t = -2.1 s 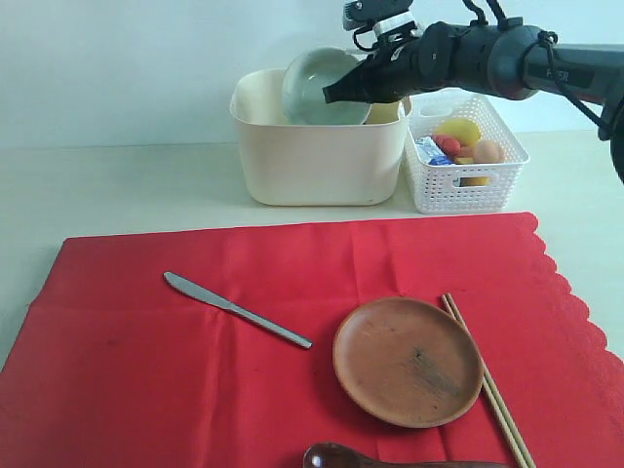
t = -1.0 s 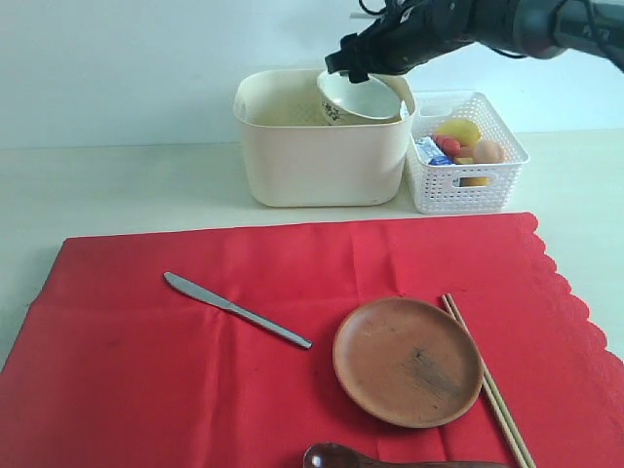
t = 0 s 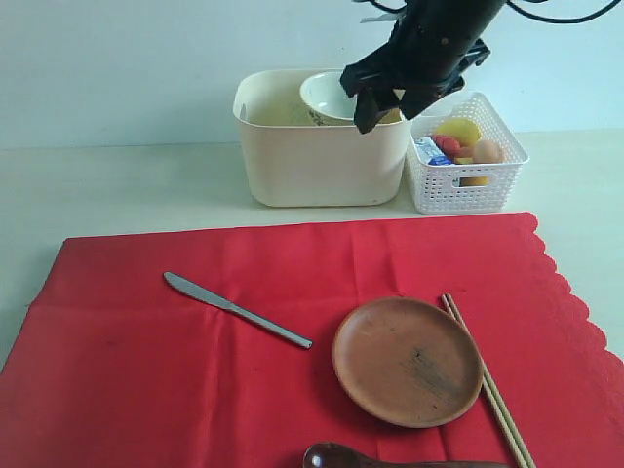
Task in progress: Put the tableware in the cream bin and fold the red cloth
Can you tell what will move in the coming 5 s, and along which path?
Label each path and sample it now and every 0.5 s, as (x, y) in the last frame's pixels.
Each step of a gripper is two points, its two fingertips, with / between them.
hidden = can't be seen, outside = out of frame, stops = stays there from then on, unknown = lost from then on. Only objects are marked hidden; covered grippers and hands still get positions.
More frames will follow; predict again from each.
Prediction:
silver table knife: (237, 310) (237, 310) (237, 310) (237, 310) (237, 310) (237, 310) (237, 310) (238, 308) (238, 305) (246, 274) (282, 179)
robot's right gripper: (357, 126)/(401, 114) (292, 201)/(335, 179) (243, 241)/(285, 213) (230, 288)/(265, 257) (240, 309)/(266, 275) (224, 341)/(245, 299) (217, 339)/(242, 302) (236, 334)/(260, 302) (236, 324)/(247, 305) (237, 324)/(242, 315) (220, 280)/(225, 271)

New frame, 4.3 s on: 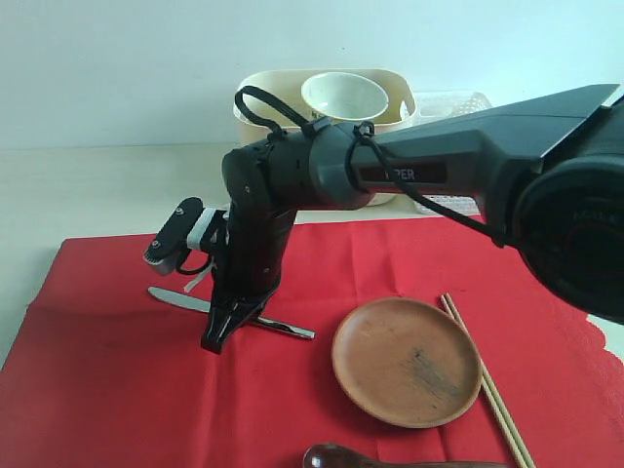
silver table knife: (231, 312) (267, 217) (303, 123) (324, 50) (281, 67) (277, 96) (283, 128) stops
robot's right gripper: (236, 323)/(241, 314) (233, 311)/(238, 302) (250, 164)/(257, 158) (318, 12)/(326, 10) (277, 80)/(282, 78) (277, 91)/(300, 81) (341, 98)/(355, 94) (371, 104)/(371, 104) (421, 157)/(422, 157) (473, 209)/(473, 209) (445, 316)/(445, 316)

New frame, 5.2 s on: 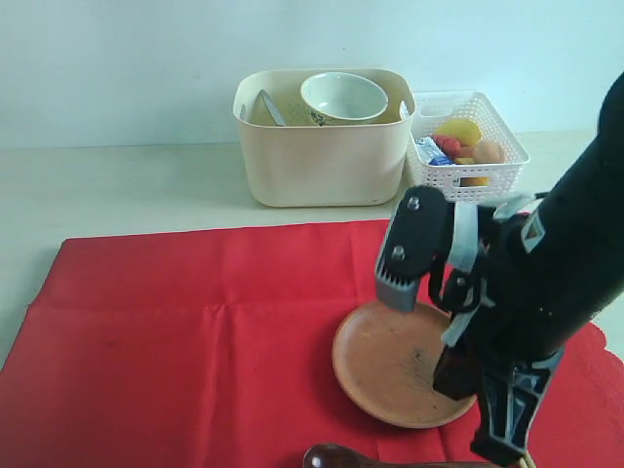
dark wooden spoon: (396, 462) (396, 462) (396, 462) (396, 462) (396, 462) (396, 462) (374, 449) (306, 376) (209, 141) (324, 19) (361, 55)
robot's right gripper: (442, 384)/(442, 383) (442, 461)/(442, 445) outside/(438, 448) outside/(425, 444) outside/(413, 456) outside/(420, 466) outside/(394, 466) (336, 439)/(338, 427) (185, 130)/(193, 122) outside (362, 59)/(370, 56)

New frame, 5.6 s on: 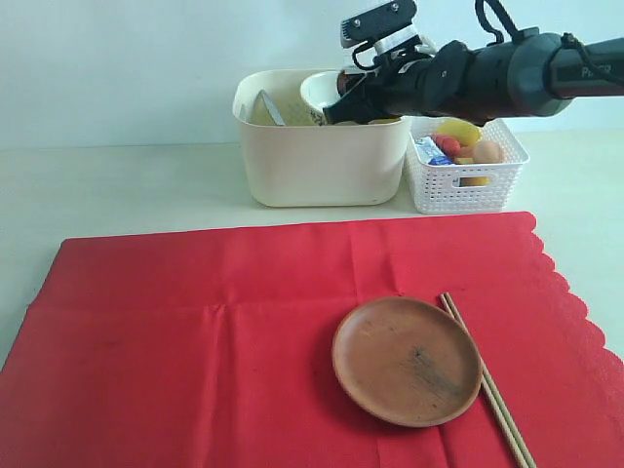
wooden chopstick: (485, 383) (485, 383) (485, 383) (485, 383) (485, 383) (485, 383) (487, 384) (491, 385) (497, 373) (495, 275) (409, 97)
wooden chopstick: (491, 382) (491, 382) (491, 382) (491, 382) (491, 382) (491, 382) (493, 383) (494, 383) (501, 372) (498, 276) (478, 294)
brown round plate: (408, 362) (408, 362) (408, 362) (408, 362) (408, 362) (408, 362) (405, 362) (403, 363) (377, 373) stops
robot's right gripper: (343, 100)/(378, 86) (363, 71)/(407, 57) (427, 165)/(471, 149) (450, 285)/(493, 268) (481, 369)/(522, 351) (502, 421)/(543, 390) (484, 436)/(527, 410) (496, 427)/(510, 419) (524, 423)/(530, 419) (498, 302)/(504, 299) (404, 123)/(411, 121)

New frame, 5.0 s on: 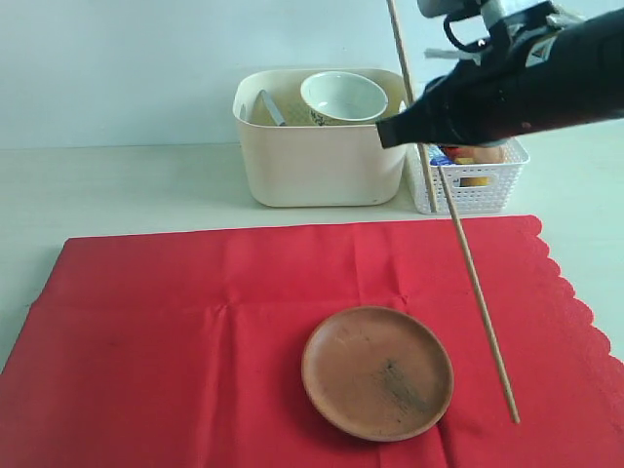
wooden chopstick: (409, 97) (367, 47) (332, 41) (304, 63) hidden hidden hidden hidden hidden hidden hidden
wooden chopstick: (478, 294) (525, 343) stops
robot's right gripper: (404, 123)/(411, 121) (358, 64)/(364, 62) (319, 39)/(325, 37) (295, 53)/(300, 51) (283, 92)/(296, 84) (282, 86)/(315, 64) (356, 113)/(395, 90) (425, 218)/(465, 190) (505, 285)/(541, 269) (495, 330)/(529, 316) (503, 339)/(519, 332)

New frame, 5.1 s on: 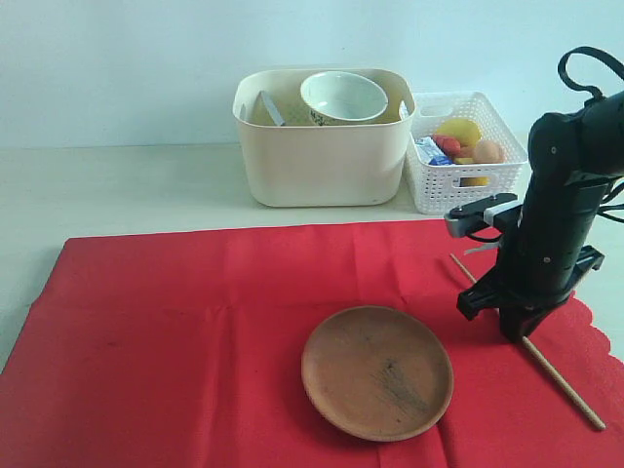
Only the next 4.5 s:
wooden chopstick: (527, 341) (438, 208) (329, 66) (285, 89) (273, 111) (272, 117) stops
robot's right gripper: (509, 336)/(515, 333) (383, 150)/(388, 150) (315, 8)/(320, 7) (283, 73)/(287, 70) (285, 102)/(312, 89) (340, 110)/(372, 101) (383, 176)/(419, 168) (406, 241)/(444, 233) (419, 344)/(456, 335) (402, 352)/(438, 346)

